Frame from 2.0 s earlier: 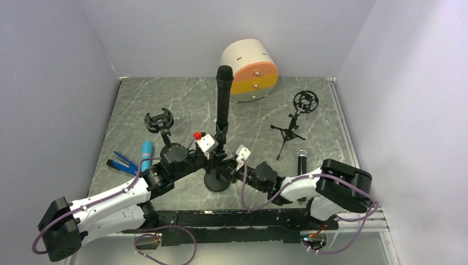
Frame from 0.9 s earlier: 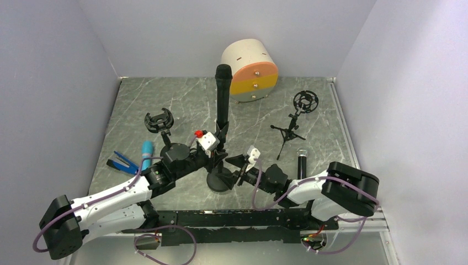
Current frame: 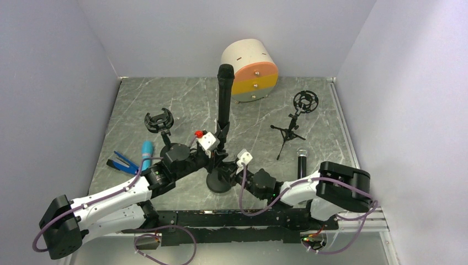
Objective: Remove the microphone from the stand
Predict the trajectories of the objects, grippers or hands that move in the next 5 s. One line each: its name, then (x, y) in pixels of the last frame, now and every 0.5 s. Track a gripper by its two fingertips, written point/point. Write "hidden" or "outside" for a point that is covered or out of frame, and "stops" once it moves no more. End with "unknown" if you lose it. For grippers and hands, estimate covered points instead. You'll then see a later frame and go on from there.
robot's right gripper: (217, 166)/(219, 163) (219, 165)/(222, 163) (222, 166)/(236, 158) (239, 151)/(254, 148) (227, 164)/(240, 152) (223, 175)/(229, 158) (220, 169)/(221, 164) (219, 163)/(222, 159) (221, 158)/(227, 157) (223, 163)/(237, 151) (232, 161)/(244, 150)

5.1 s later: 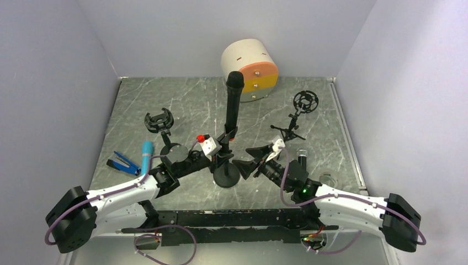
black microphone with orange end: (233, 105) (233, 106) (235, 107) (236, 106) (235, 105) (235, 105) (234, 109) (234, 116) (233, 123) stops
robot's left gripper: (233, 153)/(234, 154) (232, 153)/(233, 154) (234, 154)/(235, 155) (233, 153)/(234, 155) (229, 138)/(237, 151) (230, 141)/(233, 145) (230, 143)/(233, 147) (229, 148)/(231, 153) (227, 156)/(229, 160) (226, 155)/(229, 161) (222, 154)/(228, 164)
robot's right gripper: (233, 160)/(245, 149) (232, 153)/(245, 143) (231, 142)/(244, 136) (227, 133)/(242, 134) (226, 131)/(241, 134) (226, 131)/(241, 134) (225, 132)/(240, 135) (224, 138)/(239, 140) (224, 147)/(239, 149) (224, 147)/(240, 148) (221, 131)/(240, 127)

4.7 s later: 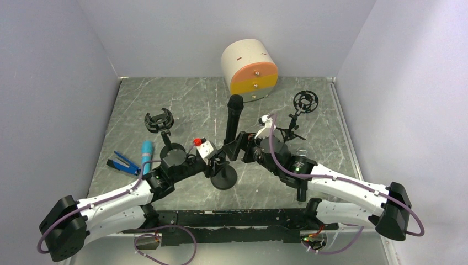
black microphone with orange end: (233, 124) (233, 124) (233, 124) (235, 127) (235, 130) (235, 130) (235, 130) (235, 130) (235, 130) (243, 126) (254, 143)
robot's left gripper: (224, 154)/(229, 162) (221, 155)/(227, 165) (219, 152)/(226, 162) (219, 149)/(227, 159) (221, 153)/(227, 161) (220, 156)/(225, 163) (220, 155)/(225, 163) (221, 156)/(225, 163) (221, 157)/(225, 162) (221, 156)/(224, 162) (221, 147)/(226, 152)
robot's right gripper: (224, 146)/(241, 145) (220, 124)/(239, 120) (222, 128)/(230, 125) (224, 129)/(233, 126) (226, 131)/(235, 128) (226, 131)/(236, 128) (226, 131)/(235, 129) (226, 131)/(235, 129) (227, 131)/(236, 129) (231, 128)/(240, 126) (251, 129)/(261, 128)

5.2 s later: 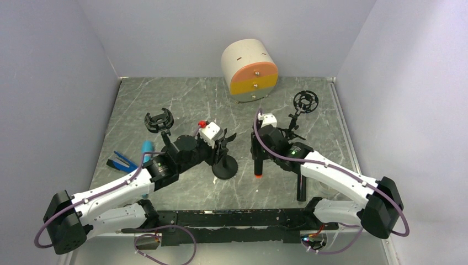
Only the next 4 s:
black microphone with orange end: (258, 149) (257, 167) (257, 172) (254, 172) (248, 172) (243, 173) stops
robot's left gripper: (222, 144)/(228, 149) (212, 141)/(228, 154) (207, 142)/(224, 154) (198, 136)/(216, 147) (199, 137)/(217, 148) (190, 118)/(211, 131) (150, 92)/(176, 101) (123, 100)/(146, 96) (130, 111)/(151, 105)
robot's right gripper: (252, 150)/(261, 148) (251, 167)/(259, 166) (253, 170)/(262, 169) (248, 164)/(257, 165) (243, 156)/(257, 157) (254, 134)/(273, 130) (274, 102)/(300, 100) (292, 94)/(315, 97) (285, 102)/(306, 106)

